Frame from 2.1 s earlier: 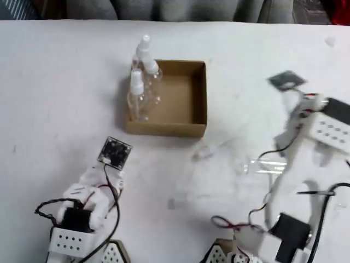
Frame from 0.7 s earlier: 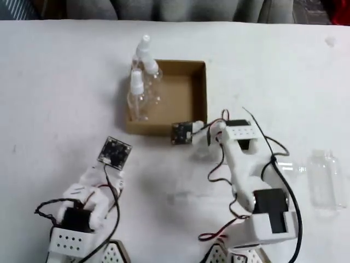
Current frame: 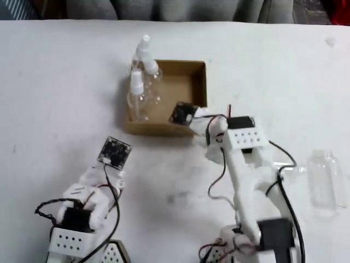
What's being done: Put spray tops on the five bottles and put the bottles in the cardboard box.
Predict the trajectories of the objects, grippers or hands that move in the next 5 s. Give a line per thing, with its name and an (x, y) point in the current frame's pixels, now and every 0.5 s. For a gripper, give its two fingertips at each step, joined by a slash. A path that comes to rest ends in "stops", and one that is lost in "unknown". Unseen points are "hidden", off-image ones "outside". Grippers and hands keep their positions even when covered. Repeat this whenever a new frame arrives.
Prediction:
right gripper: (206, 152)/(209, 143) (177, 150)/(186, 145) (167, 152)/(182, 148) (224, 123)/(240, 121) (312, 149)/(330, 147) (318, 159)/(340, 158) (317, 166)/(341, 164) (315, 167)/(341, 165) (320, 167)/(345, 167) (323, 167)/(346, 169) (318, 168)/(343, 170)

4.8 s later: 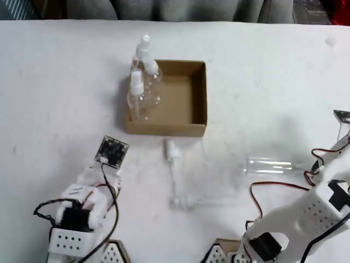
left gripper: (105, 176)/(110, 178) (105, 176)/(110, 178) (105, 176)/(110, 178) (110, 172)/(117, 175) (118, 166)/(129, 170) (127, 159)/(141, 165) (146, 156)/(173, 163) (164, 153)/(197, 155) (166, 151)/(192, 152) (165, 148)/(176, 148) (161, 145)/(173, 146)
right gripper: (318, 168)/(343, 170) (318, 169)/(343, 169) (317, 170)/(342, 167) (319, 171)/(343, 168) (322, 173)/(346, 170) (325, 176)/(348, 172) (326, 177)/(349, 174) (325, 178)/(348, 174) (325, 178)/(348, 174) (324, 176)/(347, 173) (317, 167)/(341, 164)

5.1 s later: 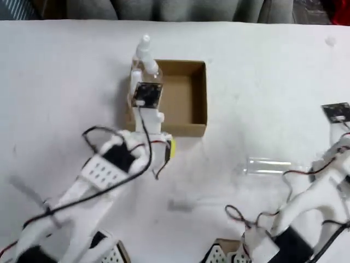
white spray top: hidden (107, 114) (42, 78) (25, 64) (23, 89) (33, 100) (45, 99) (59, 107) (78, 120) (98, 140) (111, 145)
clear plastic bottle: hidden hidden (191, 108) (142, 153) (129, 165) (123, 167) (120, 166) (120, 166) (120, 166) (121, 166) (127, 162)
left gripper: (160, 144)/(172, 145) (99, 112)/(114, 109) (27, 76)/(44, 66) (3, 50)/(8, 41) (3, 86)/(18, 72) (13, 99)/(35, 85) (26, 93)/(47, 82) (44, 100)/(62, 91) (65, 112)/(83, 106) (86, 123)/(112, 118) (91, 130)/(125, 129)
right gripper: (316, 165)/(340, 162) (250, 142)/(275, 133) (176, 117)/(202, 102) (122, 160)/(143, 136) (109, 173)/(128, 146) (102, 174)/(121, 148) (100, 172)/(118, 147) (100, 172)/(118, 147) (100, 173)/(118, 147) (100, 173)/(119, 147) (106, 167)/(126, 141)

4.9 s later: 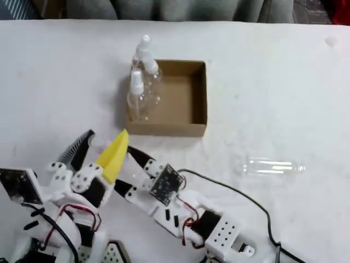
white spray top: (107, 149) (128, 128) (153, 98) (152, 84) (154, 85) (162, 92) (188, 84) (201, 65) (200, 41) (193, 37) (192, 43)
clear plastic bottle: (124, 165) (141, 147) (155, 118) (152, 109) (155, 112) (160, 115) (181, 103) (195, 82) (195, 58) (188, 55) (188, 59)
left gripper: (92, 130)/(126, 129) (88, 130)/(121, 129) (95, 136)/(102, 139) (153, 159)/(160, 166) (163, 154)/(170, 161) (162, 150)/(170, 157) (136, 136)/(140, 138) (92, 140)/(98, 141) (91, 148)/(96, 148) (91, 150)/(97, 150) (91, 151)/(98, 152)
right gripper: (102, 170)/(122, 145) (120, 152)/(141, 128) (140, 122)/(167, 109) (136, 109)/(166, 99) (138, 113)/(168, 103) (144, 117)/(174, 107) (165, 101)/(196, 97) (181, 77)/(209, 75) (182, 55)/(208, 54) (177, 54)/(202, 51) (177, 58)/(201, 55)

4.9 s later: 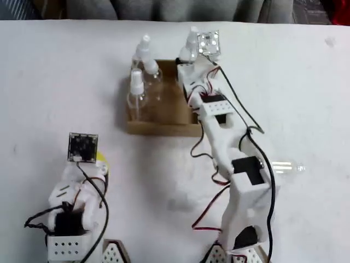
white spray top: (191, 42) (192, 45) (193, 47) (193, 51) (193, 54) (194, 57) stops
clear plastic bottle: (188, 59) (189, 61) (190, 64) (191, 66) (192, 69) (193, 72) stops
right gripper: (177, 58)/(201, 55) (179, 60)/(202, 57) (180, 62)/(203, 59) (179, 64)/(208, 61) (179, 67)/(212, 63) (179, 70)/(217, 65) (194, 93)/(232, 86) (220, 123)/(254, 116) (264, 138)/(291, 154) (275, 144)/(287, 173) (271, 147)/(282, 173)

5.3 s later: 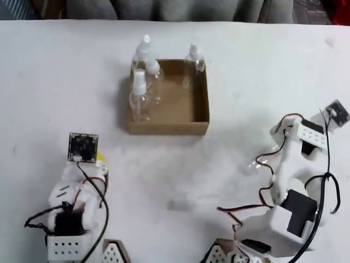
clear plastic bottle: (270, 156) hidden hidden (288, 163) hidden hidden hidden hidden (289, 165) stops
white spray top: (194, 199) (194, 199) (194, 199) (194, 199) (194, 199) (194, 199) (194, 199) (194, 199) (194, 199) (194, 199) (196, 187)
right gripper: (273, 140)/(290, 160) (272, 147)/(303, 142) (276, 159)/(302, 144) (278, 169)/(302, 153) (278, 170)/(302, 154) (276, 167)/(301, 151) (269, 167)/(291, 150) (237, 185)/(247, 163) (204, 202)/(203, 176) (187, 208)/(184, 188) (187, 191)/(190, 180)

